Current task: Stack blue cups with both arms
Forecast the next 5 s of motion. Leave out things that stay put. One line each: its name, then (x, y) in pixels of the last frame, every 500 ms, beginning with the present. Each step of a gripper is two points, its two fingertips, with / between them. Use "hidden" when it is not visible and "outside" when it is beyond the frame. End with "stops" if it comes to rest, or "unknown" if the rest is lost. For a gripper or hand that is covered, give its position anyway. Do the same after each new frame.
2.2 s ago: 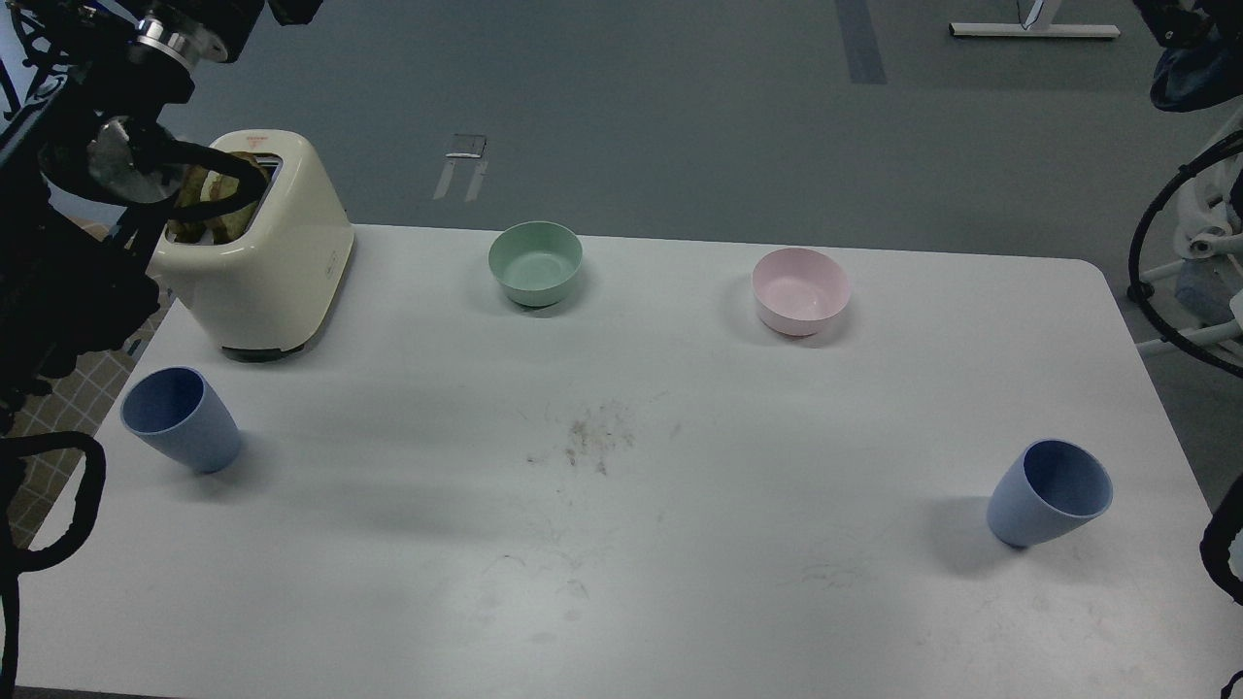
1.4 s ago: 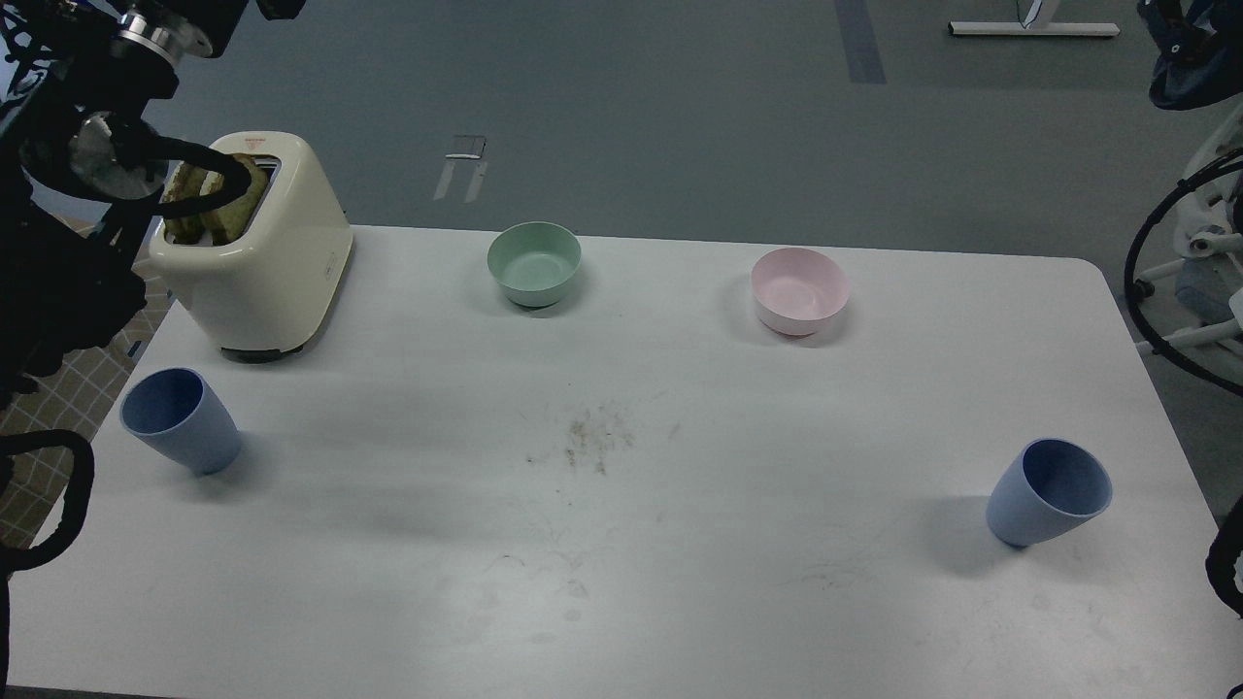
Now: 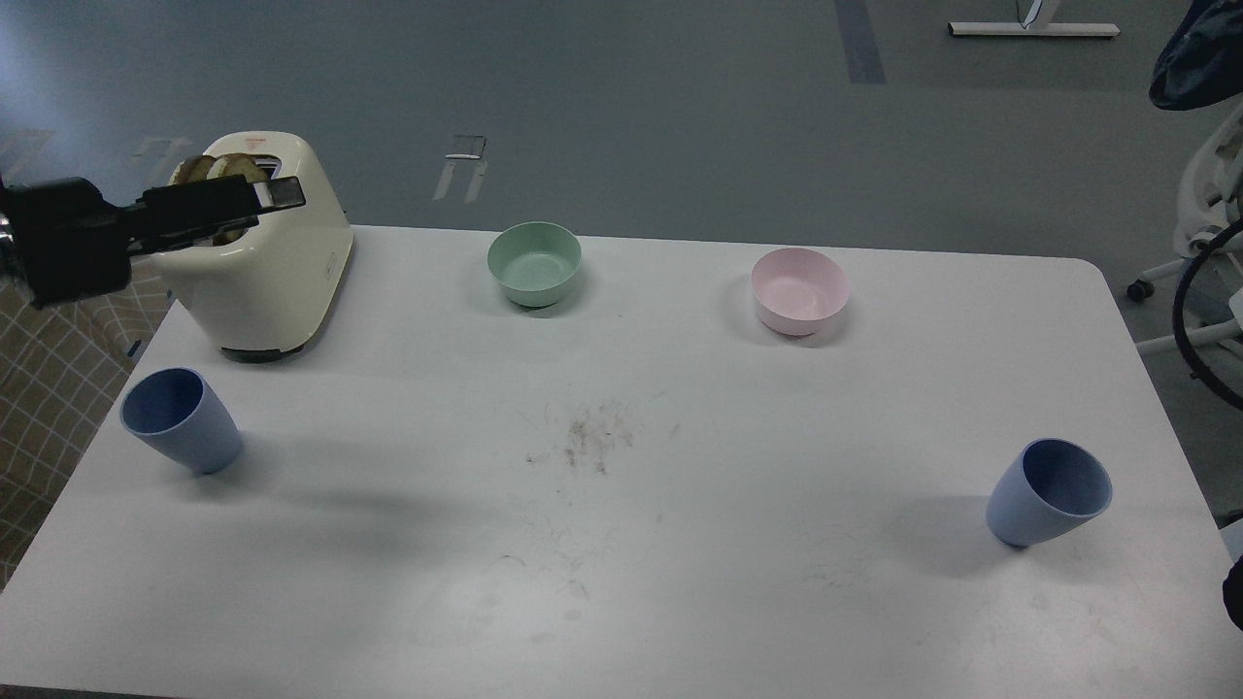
blue cup: (183, 419) (183, 419) (183, 419) (184, 419) (190, 414) (254, 376) (510, 298) (633, 383) (657, 406) (643, 403) (631, 399)
robot's left gripper: (296, 195)/(253, 214) (153, 326)/(81, 308) (138, 381)/(71, 372) (152, 387)/(114, 383) (149, 391)/(145, 391) (163, 320)/(163, 320) (475, 239)/(475, 239) (647, 376)/(647, 376) (651, 365)/(651, 365) (641, 364)/(641, 364) (618, 361)/(618, 361)

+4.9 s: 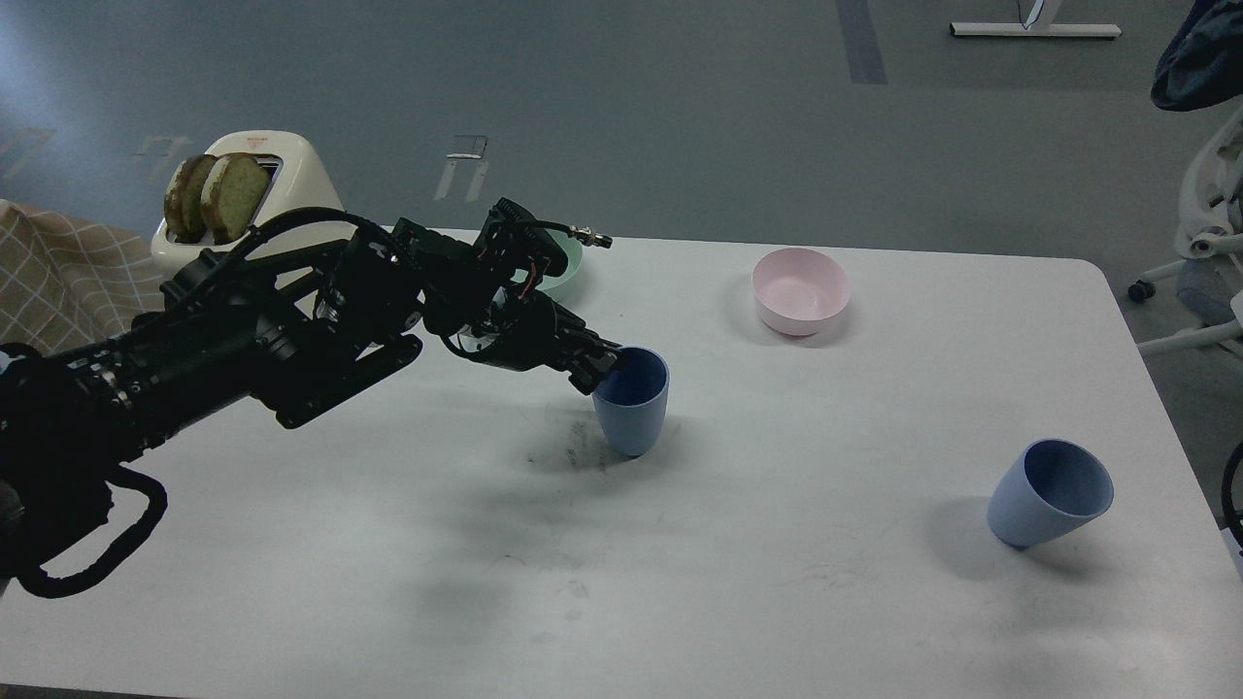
blue cup: (1049, 493) (1049, 493) (1049, 493) (1049, 493) (1049, 493) (1049, 493) (1047, 493) (1040, 492) (934, 351) (822, 199) (635, 251)
robot's left gripper: (623, 360)/(623, 360) (638, 373)/(603, 335) (660, 291)/(610, 259) outside/(448, 7) outside outside/(223, 21) outside/(223, 19) outside/(220, 18) outside/(218, 10) outside outside
robot's right gripper: outside outside outside outside (1100, 231)/(1162, 253) (1045, 400)/(1104, 405) (1057, 457)/(1105, 461) (1079, 466)/(1079, 466) (1103, 390)/(1103, 390) (878, 170)/(878, 170) (660, 223)/(660, 223)

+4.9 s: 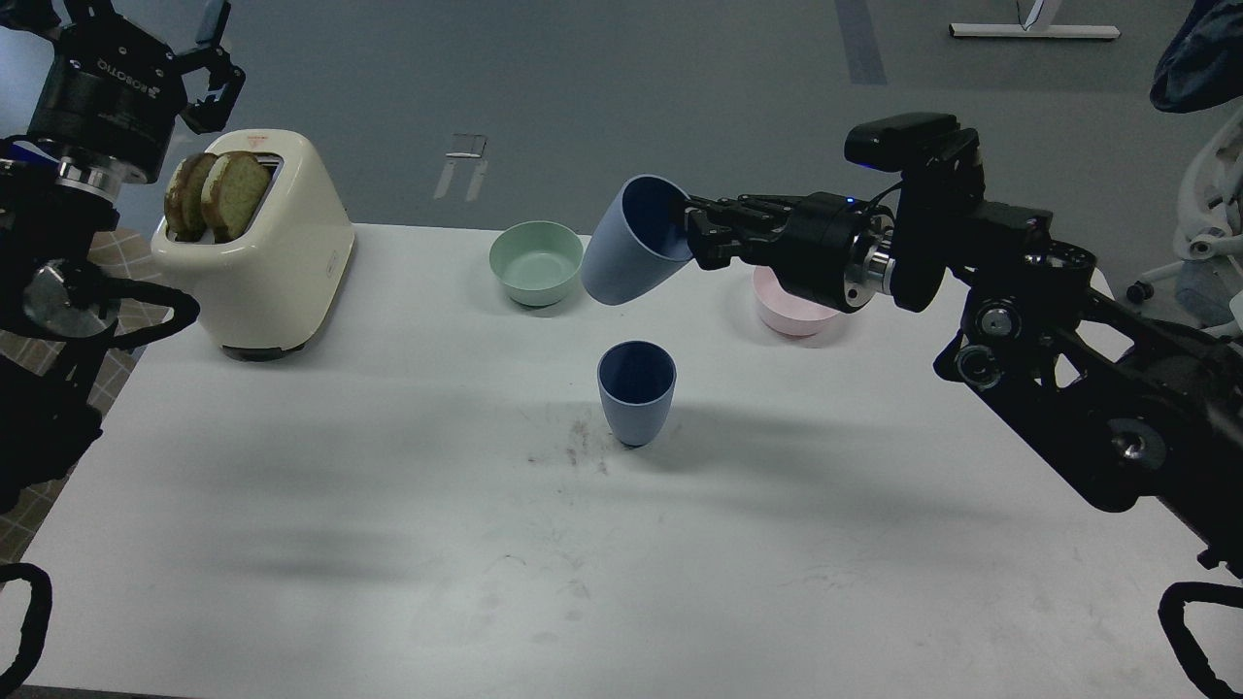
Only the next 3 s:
blue cup: (637, 241) (627, 299) (633, 326) (634, 347) (637, 357) stops
robot's right gripper: (671, 206)/(671, 206) (653, 265)/(653, 265) (658, 292)/(658, 292) (651, 314)/(661, 309) (633, 328)/(682, 304) (727, 15)/(792, 44) outside

